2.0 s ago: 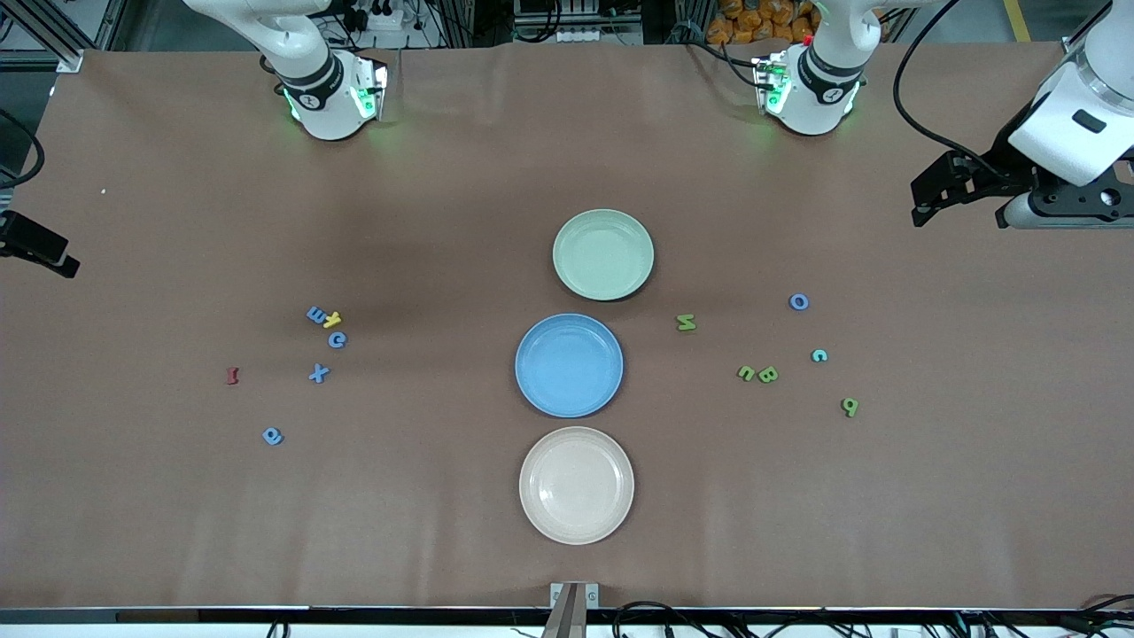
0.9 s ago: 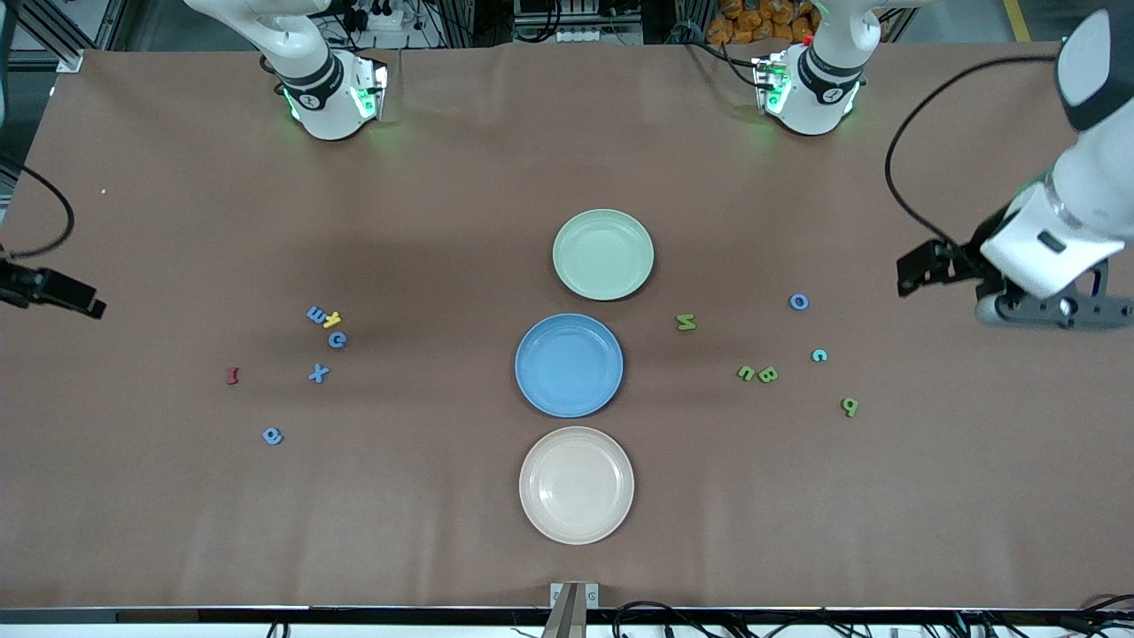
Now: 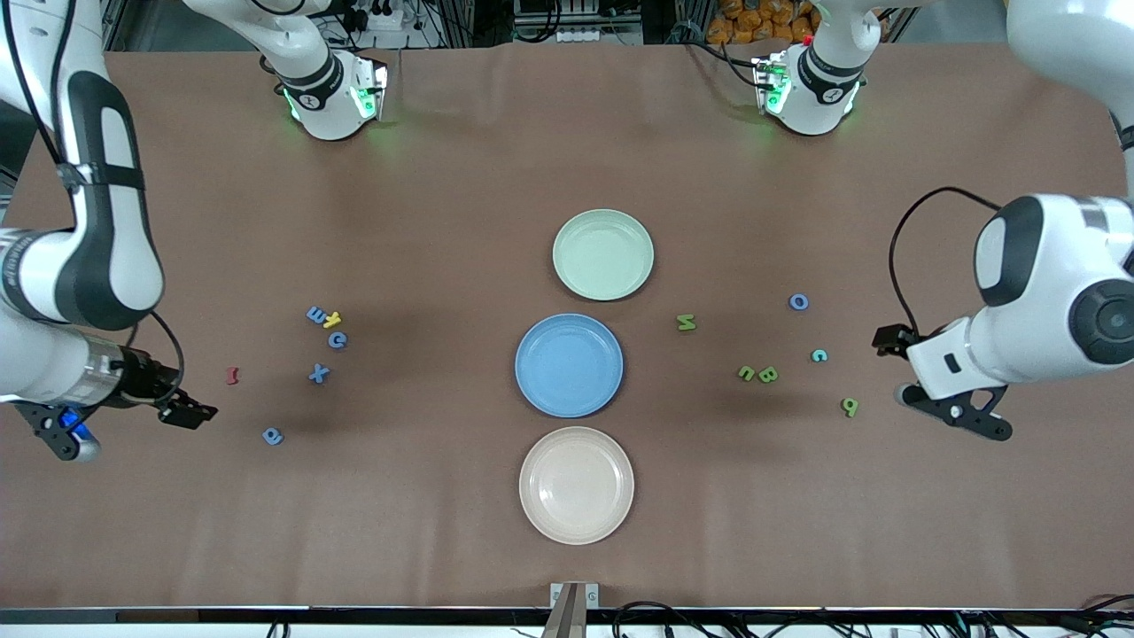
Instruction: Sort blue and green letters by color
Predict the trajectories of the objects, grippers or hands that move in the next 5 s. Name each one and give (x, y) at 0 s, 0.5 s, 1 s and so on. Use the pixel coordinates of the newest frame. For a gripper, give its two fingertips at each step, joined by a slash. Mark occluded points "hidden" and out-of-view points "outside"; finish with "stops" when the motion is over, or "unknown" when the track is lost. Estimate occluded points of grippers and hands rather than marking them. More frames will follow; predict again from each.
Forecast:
robot's left gripper: (883, 352)/(942, 375) (882, 383)/(937, 404) (860, 388)/(912, 409) (846, 396)/(894, 416) (842, 398)/(888, 419) (840, 397)/(886, 419) (835, 395)/(880, 417) (833, 395)/(878, 417) (833, 396)/(875, 416) (845, 405)/(859, 411) (848, 409)/(862, 415)
robot's right gripper: (177, 377)/(211, 412) (251, 387)/(276, 420) (293, 370)/(322, 400) (300, 361)/(330, 388) (312, 370)/(322, 379) (314, 374)/(324, 382) (356, 387)/(367, 393) (465, 360)/(478, 362) (548, 342)/(562, 343) (542, 338)/(584, 342) (459, 357)/(508, 346)

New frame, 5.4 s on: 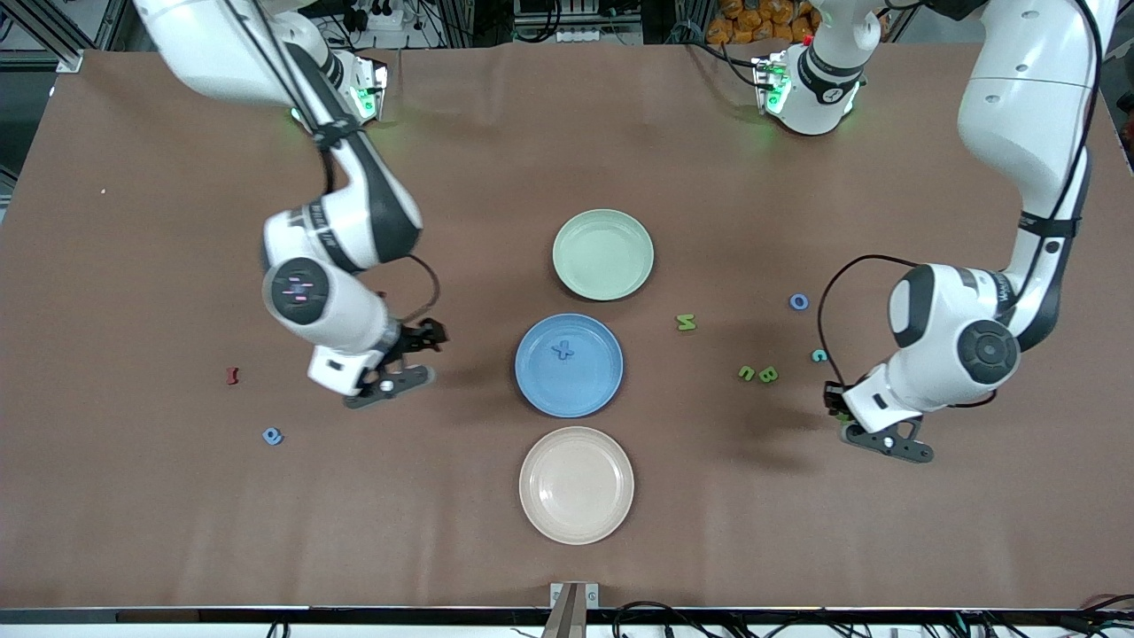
blue letter G: hidden (337, 340) (337, 340) (337, 340) (336, 341) (335, 344) (333, 347) hidden hidden hidden (538, 352)
robot's left gripper: (831, 412)/(846, 416) (755, 394)/(769, 396) (674, 340)/(689, 341) (679, 296)/(693, 298) (647, 272)/(661, 273) (616, 261)/(630, 261) (598, 262)/(612, 262) (588, 273)/(631, 271) (680, 342)/(728, 337) (750, 369)/(799, 366) (737, 376)/(782, 361)
robot's right gripper: (384, 365)/(433, 346) (306, 351)/(352, 326) (304, 343)/(346, 317) (299, 351)/(339, 326) (309, 356)/(348, 331) (322, 353)/(344, 338) (325, 353)/(340, 343) (336, 360)/(353, 354) (402, 364)/(420, 361) (490, 361)/(508, 361) (535, 349)/(558, 353)

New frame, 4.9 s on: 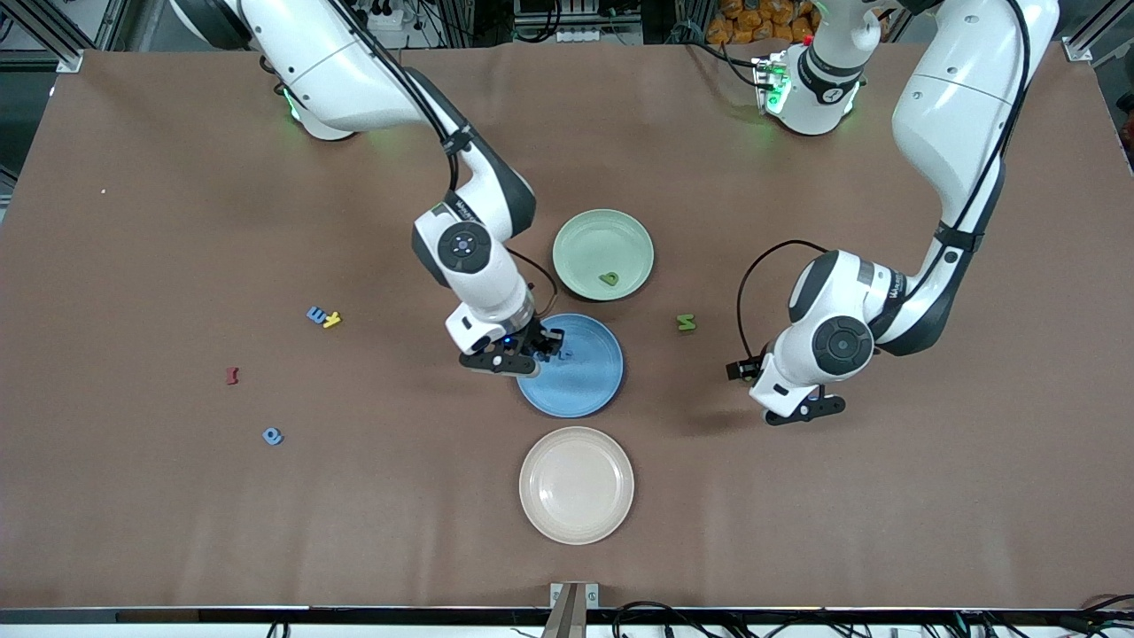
robot's left gripper: (740, 372)/(786, 362) (736, 388)/(774, 360) (726, 374)/(758, 345) (741, 384)/(764, 348) (739, 390)/(760, 354) (732, 392)/(754, 357) (736, 393)/(758, 358) (735, 389)/(752, 363) (738, 384)/(746, 373) (736, 384)/(743, 374) (675, 345)/(683, 334)
robot's right gripper: (529, 355)/(547, 357) (517, 338)/(561, 347) (435, 360)/(483, 349) (341, 363)/(386, 338) (278, 347)/(319, 319) (275, 341)/(312, 310) (290, 329)/(325, 299) (298, 330)/(332, 299) (301, 327)/(323, 305) (305, 325)/(320, 310) (307, 324)/(316, 315)

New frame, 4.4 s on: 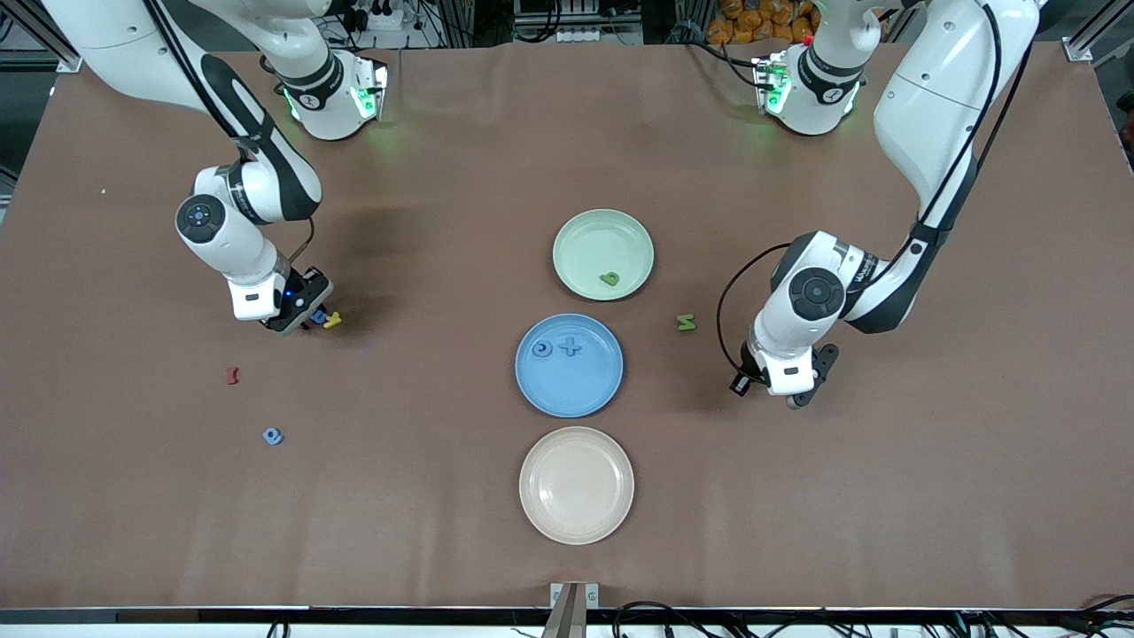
blue letter E: (315, 315) (309, 321) (302, 326) (294, 337) hidden hidden hidden hidden (565, 356) stops
robot's left gripper: (738, 385)/(745, 375) (688, 354)/(696, 343) (610, 290)/(618, 280) (590, 275)/(605, 259) (610, 310)/(640, 278) (680, 358)/(709, 324) (729, 379)/(760, 347) (743, 382)/(777, 354) (753, 391)/(788, 365) stops
robot's right gripper: (304, 325)/(321, 309) (307, 324)/(316, 315) (297, 329)/(306, 320) (286, 336)/(298, 328) (339, 345)/(353, 341) (435, 360)/(449, 359) (517, 354)/(531, 354) (542, 341)/(572, 342) (465, 357)/(514, 359) (330, 401)/(380, 403) (245, 412)/(294, 417)

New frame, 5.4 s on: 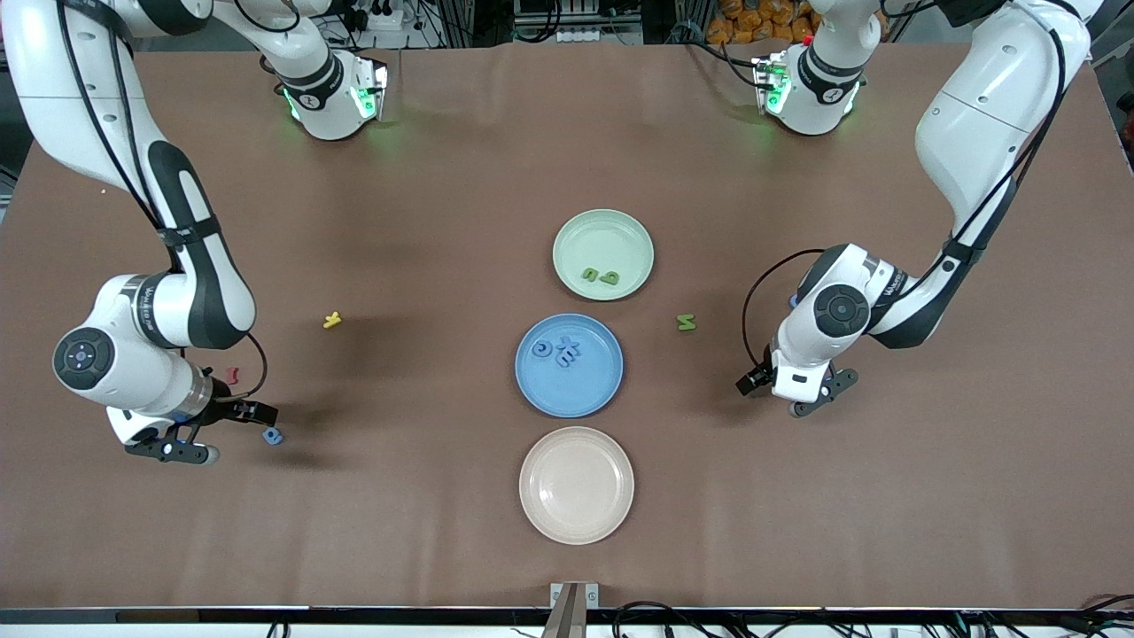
blue letter D: (271, 436) (271, 436) (271, 436) (283, 438) (296, 440) (324, 441) hidden hidden (551, 362) stops
robot's left gripper: (748, 388)/(784, 364) (756, 388)/(773, 376) (758, 387)/(771, 378) (754, 389)/(767, 379) (684, 360)/(697, 350) (609, 311)/(622, 301) (580, 269)/(593, 259) (584, 254)/(602, 240) (589, 273)/(626, 248) (639, 310)/(676, 286) (653, 315)/(691, 295)
robot's right gripper: (224, 414)/(271, 421) (240, 422)/(285, 429) (247, 428)/(290, 434) (261, 435)/(279, 436) (260, 437)/(278, 439) (329, 432)/(345, 440) (423, 407)/(437, 419) (500, 368)/(514, 380) (538, 348)/(552, 360) (535, 334)/(562, 361) (479, 350)/(517, 377)

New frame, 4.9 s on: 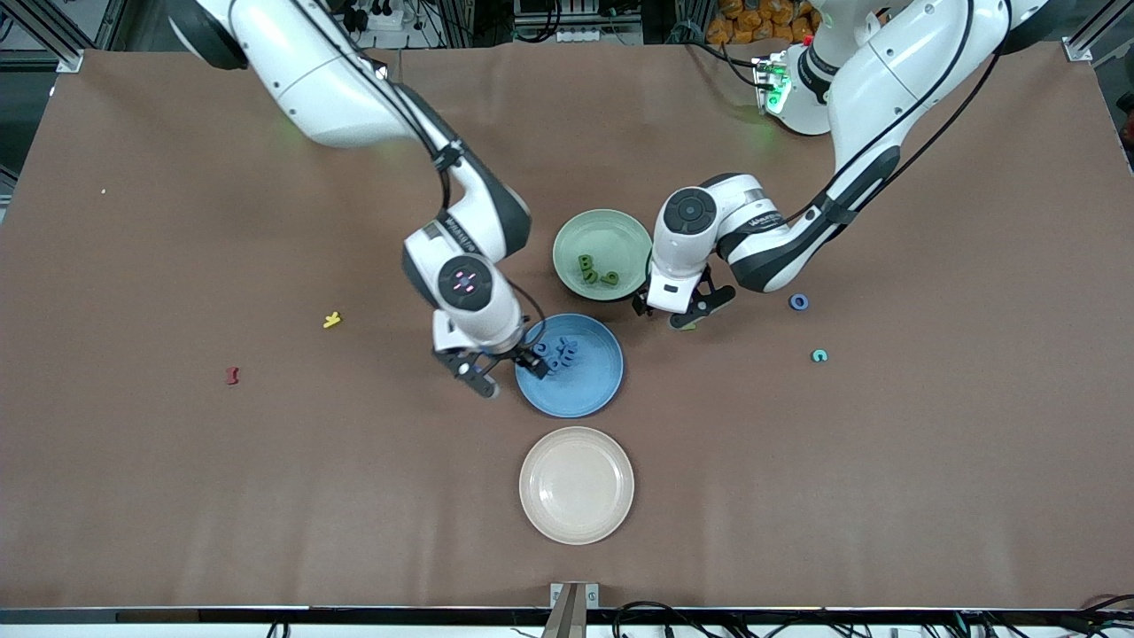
green letter N: (684, 323) (684, 323) (684, 323) (684, 323) hidden hidden hidden hidden hidden hidden (594, 264)
robot's left gripper: (649, 312)/(687, 291) (665, 324)/(705, 308) (667, 327)/(708, 313) (669, 328)/(710, 316) (676, 331)/(700, 323) (679, 332)/(697, 326) (680, 335)/(697, 330) (671, 340)/(687, 335) (642, 323)/(658, 318) (611, 278)/(627, 271) (590, 259)/(616, 250)
robot's right gripper: (499, 341)/(535, 369) (391, 386)/(433, 409) (270, 414)/(312, 436) (182, 421)/(230, 438) (75, 382)/(136, 395) (36, 303)/(100, 316) (7, 253)/(78, 264) (20, 246)/(92, 255) (26, 252)/(97, 261) (34, 256)/(104, 264) (41, 261)/(111, 268)

